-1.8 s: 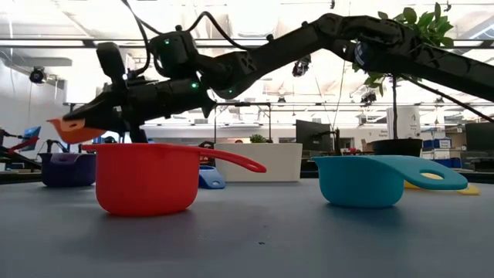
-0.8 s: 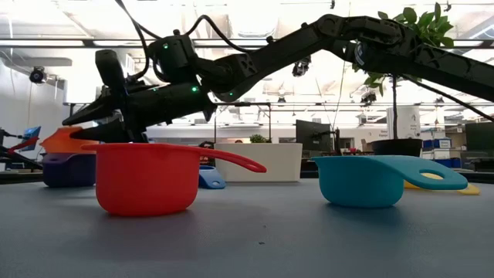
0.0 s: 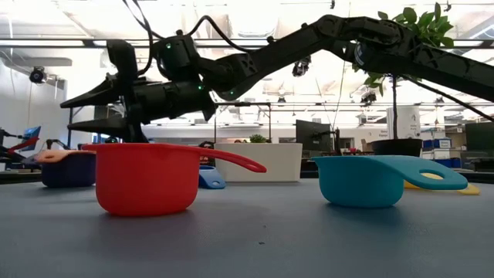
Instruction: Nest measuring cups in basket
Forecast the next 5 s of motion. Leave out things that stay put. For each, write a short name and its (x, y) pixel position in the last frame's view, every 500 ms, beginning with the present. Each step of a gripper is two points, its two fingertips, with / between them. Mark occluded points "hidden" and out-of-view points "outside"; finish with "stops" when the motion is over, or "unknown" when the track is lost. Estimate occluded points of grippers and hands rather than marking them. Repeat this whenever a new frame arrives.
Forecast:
robot's left gripper: outside outside (77, 79)/(77, 79) (79, 137)/(79, 137) (70, 157)/(70, 157) (62, 155)/(62, 155) (50, 158)/(50, 158) (102, 83)/(102, 83) (109, 0)/(109, 0) outside outside
robot's right gripper: (62, 94)/(67, 111) (99, 37)/(101, 56) outside outside outside outside outside outside (276, 42)/(273, 49) (284, 25)/(278, 35) (237, 36)/(230, 58)

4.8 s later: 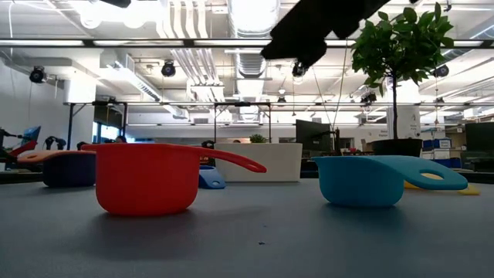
red measuring cup: (157, 177) (157, 177) (157, 177) (157, 177) (157, 177) (157, 177) (148, 166) (102, 105) (78, 82) (78, 120) (80, 129)
robot's left gripper: (125, 2)/(125, 2) outside outside (123, 15)/(123, 15) (149, 56)/(118, 35) (149, 130)/(122, 139) (131, 156)/(129, 156) (40, 78)/(40, 78) (52, 74)/(52, 74) (74, 114)/(74, 114) (74, 129)/(74, 129)
robot's right gripper: (267, 28)/(259, 46) (209, 72)/(200, 88) (222, 105)/(206, 116) (270, 40)/(244, 61) (327, 8)/(296, 34) outside/(313, 21) outside/(315, 27) (345, 0)/(313, 27) outside/(304, 15) outside/(301, 16) outside/(301, 16)

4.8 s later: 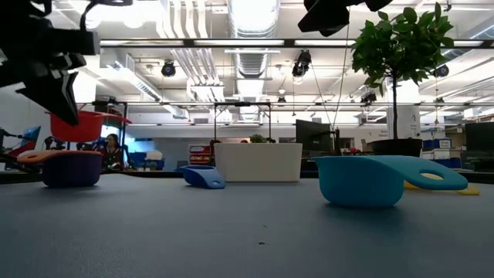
red measuring cup: (81, 126) (79, 133) (73, 144) (76, 146) (75, 150) (75, 153) (74, 156) stops
robot's left gripper: (76, 124)/(76, 124) (74, 128)/(73, 129) (73, 129)/(70, 131) (88, 106)/(83, 109) (87, 116)/(87, 116) (73, 129)/(73, 129) (61, 134)/(61, 134) (114, 89)/(114, 89) (110, 119)/(110, 119) (111, 142)/(111, 142) (105, 155)/(105, 155)
robot's right gripper: outside/(301, 16) outside/(301, 17) outside/(301, 17) outside/(301, 18) (336, 5)/(306, 29) outside/(303, 25) outside/(303, 25) outside/(302, 23) (334, 2)/(302, 22) (336, 6)/(303, 25) (337, 8)/(304, 27)

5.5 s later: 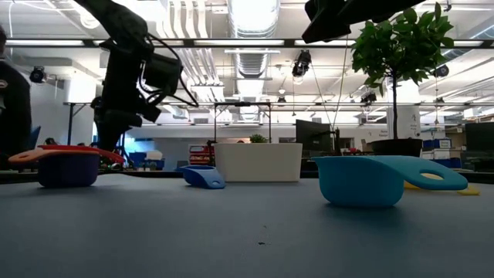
robot's left gripper: (107, 157)/(107, 157) (107, 154)/(107, 154) (112, 130)/(112, 130) (28, 89)/(28, 89) outside outside (6, 153)/(6, 153) (16, 151)/(16, 151) (39, 146)/(39, 146) (10, 133)/(10, 133) (8, 160)/(8, 160)
robot's right gripper: (337, 8)/(305, 28) (337, 8)/(306, 29) (335, 8)/(305, 30) (266, 34)/(261, 40) (180, 60)/(180, 60) (147, 86)/(147, 86) (137, 108)/(137, 108) (122, 112)/(122, 112) (119, 124)/(119, 124) (120, 143)/(120, 143) (120, 142)/(120, 142)

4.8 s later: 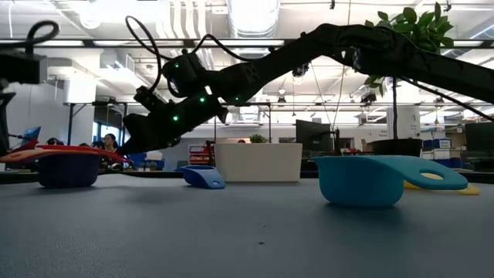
orange measuring cup: (57, 164) (60, 163) (63, 163) (62, 161) (58, 157) (55, 153) (50, 156) (56, 163) (52, 164) stops
purple measuring cup: (66, 170) (66, 170) (66, 171) (64, 169) (60, 166) (56, 163) (49, 163) stops
robot's left gripper: outside (15, 165)/(15, 165) (27, 165)/(27, 165) (28, 165)/(28, 165) (31, 165)/(31, 165) (31, 164)/(31, 164) (30, 162)/(30, 162) (46, 154)/(46, 154) (78, 123)/(78, 123) (82, 90)/(82, 90) (71, 108)/(71, 108)
robot's right gripper: (120, 144)/(120, 144) (128, 132)/(128, 132) (114, 145)/(114, 145) (112, 131)/(112, 131) (102, 131)/(102, 131) (101, 148)/(101, 148) (91, 149)/(91, 149) (85, 144)/(85, 144) (76, 113)/(76, 113) (95, 101)/(95, 101) (155, 76)/(155, 76)

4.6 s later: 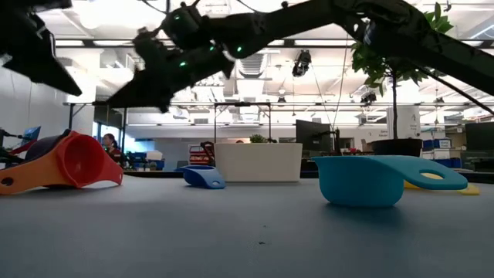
orange measuring cup: (52, 164) (52, 164) (52, 164) (52, 164) (48, 164) (46, 164) (46, 164) (46, 164) (46, 164) (43, 164) (37, 164)
purple measuring cup: (48, 161) (48, 161) (48, 161) (48, 161) (40, 161) (34, 161) (34, 161) (34, 161) (33, 161) (32, 162) (27, 162)
red measuring cup: (83, 160) (83, 160) (83, 160) (83, 160) (68, 159) (59, 159) (59, 159) (59, 159) (59, 159) (59, 159) (55, 159)
robot's left gripper: (79, 95)/(79, 95) (72, 105)/(72, 105) (109, 107)/(109, 107) (98, 139)/(98, 139) (80, 136)/(80, 136) (67, 124)/(67, 124) (72, 101)/(61, 100) (81, 127)/(45, 123) (70, 142)/(37, 138) (64, 152)/(35, 147) (54, 151)/(48, 150)
robot's right gripper: (109, 96)/(109, 96) (164, 69)/(164, 69) (201, 45)/(201, 45) (208, 41)/(208, 41) (208, 41)/(208, 41) (208, 41)/(208, 41) (229, 35)/(229, 35) (231, 32)/(231, 32) (235, 33)/(235, 33) stops

